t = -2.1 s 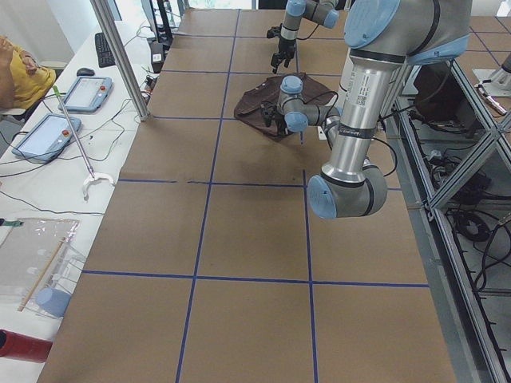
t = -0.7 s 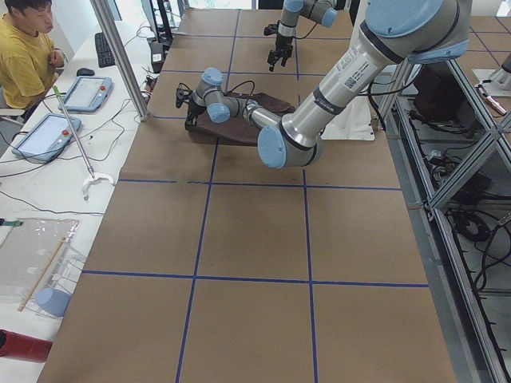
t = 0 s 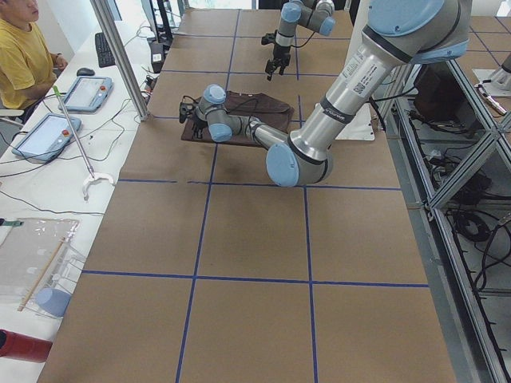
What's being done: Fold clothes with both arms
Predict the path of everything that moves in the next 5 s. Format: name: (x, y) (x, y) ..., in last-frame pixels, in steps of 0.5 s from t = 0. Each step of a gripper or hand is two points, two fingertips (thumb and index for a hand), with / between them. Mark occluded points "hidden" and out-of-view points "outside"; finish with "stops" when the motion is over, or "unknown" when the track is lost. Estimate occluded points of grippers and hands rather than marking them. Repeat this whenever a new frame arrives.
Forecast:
human hand on the right: (63, 59)/(66, 65) (64, 60)/(67, 65) (65, 61)/(67, 66) (65, 61)/(67, 66) (62, 61)/(64, 67) (60, 61)/(62, 67) (58, 60)/(60, 67) (55, 59)/(57, 66) stops
robot's left gripper: (193, 138)/(193, 129) (206, 144)/(206, 136) (211, 146)/(211, 137) (212, 146)/(211, 137) (212, 146)/(212, 138) (212, 147)/(212, 139) (212, 146)/(211, 138) stops
robot's right gripper: (269, 80)/(280, 75) (273, 95)/(281, 87) (278, 105)/(283, 95) (284, 109)/(288, 98) (286, 114)/(290, 102) (285, 114)/(288, 102) (286, 98)/(288, 87) (283, 98)/(288, 88) (280, 101)/(289, 94) (280, 104)/(289, 99) (281, 105)/(289, 101)

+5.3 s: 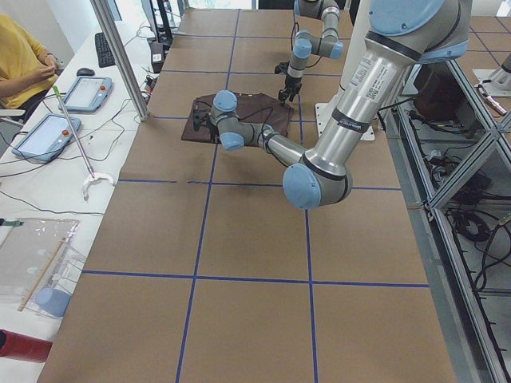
robot's left gripper: (212, 141)/(212, 133) (212, 142)/(212, 134) (212, 141)/(212, 133) (213, 142)/(213, 133) (219, 138)/(218, 129) (252, 132)/(250, 123) (271, 139)/(268, 131) (280, 145)/(277, 138) (285, 146)/(282, 139) (287, 146)/(285, 140) (287, 141)/(287, 141)

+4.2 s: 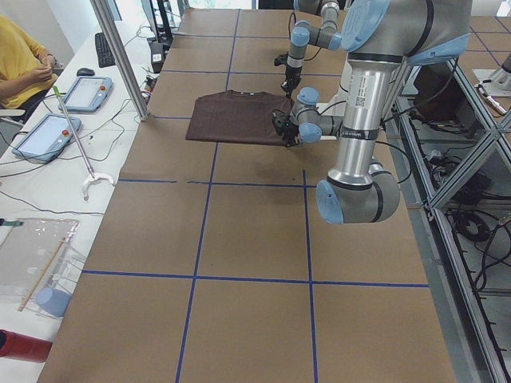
robot's left gripper: (287, 146)/(284, 140) (287, 144)/(285, 141) (290, 137)/(290, 137) (310, 122)/(309, 122) (295, 113)/(294, 113) (256, 115)/(256, 114) (225, 134)/(225, 134) (201, 143)/(201, 132) (213, 133)/(212, 116) (238, 120)/(238, 113) (237, 122)/(237, 122)
robot's right gripper: (288, 98)/(288, 98) (288, 98)/(288, 98) (289, 97)/(289, 97) (297, 83)/(297, 83) (280, 75)/(280, 75) (250, 78)/(250, 78) (219, 92)/(220, 92) (195, 80)/(207, 77) (204, 79)/(217, 76) (207, 78)/(219, 75) (209, 79)/(222, 75)

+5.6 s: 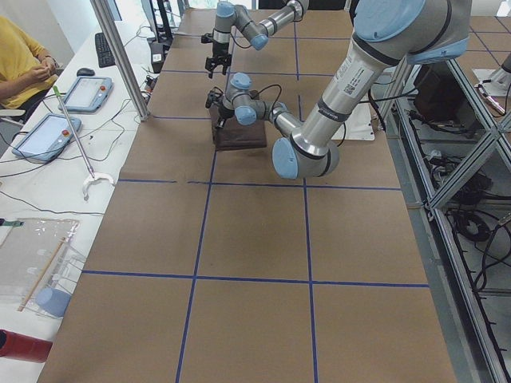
human hand on the left: (47, 67)/(52, 70) (47, 67)/(52, 70) (47, 67)/(52, 70) (48, 66)/(52, 70) (49, 65)/(54, 68) (50, 63)/(56, 66) (57, 64)/(63, 66) (68, 68)/(75, 68) (79, 72)/(87, 70) (83, 73)/(91, 70) (86, 73)/(94, 70)
robot's left gripper: (215, 128)/(215, 128) (189, 126)/(189, 126) (190, 139)/(190, 138) (167, 183)/(167, 183) (158, 229)/(160, 227) (201, 268)/(213, 246) (213, 287)/(226, 260) (224, 284)/(234, 257) (227, 285)/(236, 257) (224, 279)/(234, 252) (221, 275)/(232, 249)
robot's right gripper: (212, 79)/(224, 76) (214, 80)/(227, 78) (223, 66)/(234, 63) (238, 27)/(242, 21) outside (254, 1)/outside (255, 8)/(255, 1) (256, 9)/(255, 3) (256, 10)/(256, 4) stops

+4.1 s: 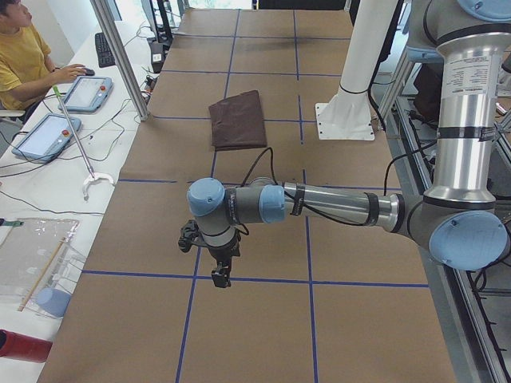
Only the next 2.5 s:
robot's left gripper: (227, 284)/(236, 256) (223, 278)/(233, 251) (221, 274)/(232, 248) (220, 267)/(231, 241) (216, 265)/(228, 240) (215, 265)/(227, 239)

